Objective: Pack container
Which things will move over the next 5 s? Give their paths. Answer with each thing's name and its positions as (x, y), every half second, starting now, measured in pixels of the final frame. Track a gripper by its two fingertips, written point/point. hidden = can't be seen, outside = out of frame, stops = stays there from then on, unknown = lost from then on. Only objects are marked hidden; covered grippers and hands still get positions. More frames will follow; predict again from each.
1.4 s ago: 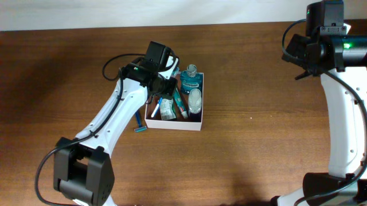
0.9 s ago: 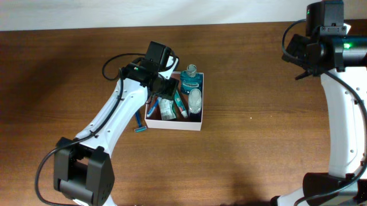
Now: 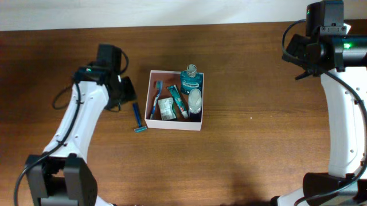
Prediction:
blue razor: (138, 118) (137, 119) (137, 119) (143, 111) (153, 95) hidden (160, 84) (160, 84) (160, 84) hidden hidden
robot's left gripper: (118, 102)/(131, 97) (127, 114)/(138, 108) (132, 115)/(137, 113) (125, 117)/(126, 116) (132, 79)/(134, 79) (164, 83)/(167, 83) (146, 81)/(173, 79) (80, 84)/(109, 71) (137, 85)/(137, 85) (164, 89)/(164, 89) (161, 85)/(168, 83)

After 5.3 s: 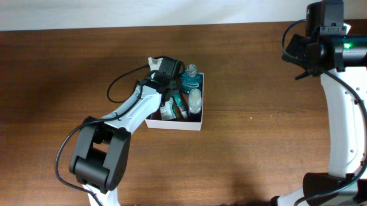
blue razor: hidden hidden hidden hidden hidden (162, 97) (159, 100) (157, 103) stops
robot's left gripper: (158, 85)/(167, 83) (156, 85)/(166, 83) (159, 83)/(165, 82) (159, 83)/(165, 82) (162, 83)/(164, 83) (158, 85)/(160, 84) (144, 88)/(172, 85) (89, 77)/(118, 64) stops
robot's right gripper: (296, 53)/(329, 68) (296, 53)/(329, 68) (296, 53)/(329, 68) (296, 53)/(329, 68) (296, 53)/(329, 68) (296, 53)/(329, 68) (296, 53)/(329, 68) (296, 53)/(329, 67) (296, 53)/(329, 68) (302, 36)/(335, 53) (326, 54)/(354, 71)

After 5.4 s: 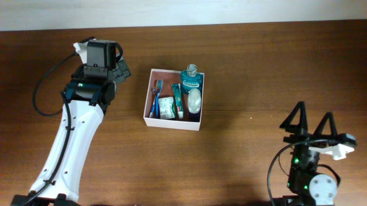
robot's left gripper: (87, 77)/(116, 64) (87, 77)/(116, 64) (87, 77)/(116, 64) (87, 77)/(116, 64) (87, 77)/(116, 64) (87, 81)/(116, 68) (63, 106)/(98, 89) (39, 174)/(78, 155) (47, 188)/(83, 170) (67, 159)/(97, 145) (74, 136)/(100, 124)
robot's right gripper: (302, 102)/(326, 113) (288, 113)/(313, 123) (277, 120)/(303, 129) stops

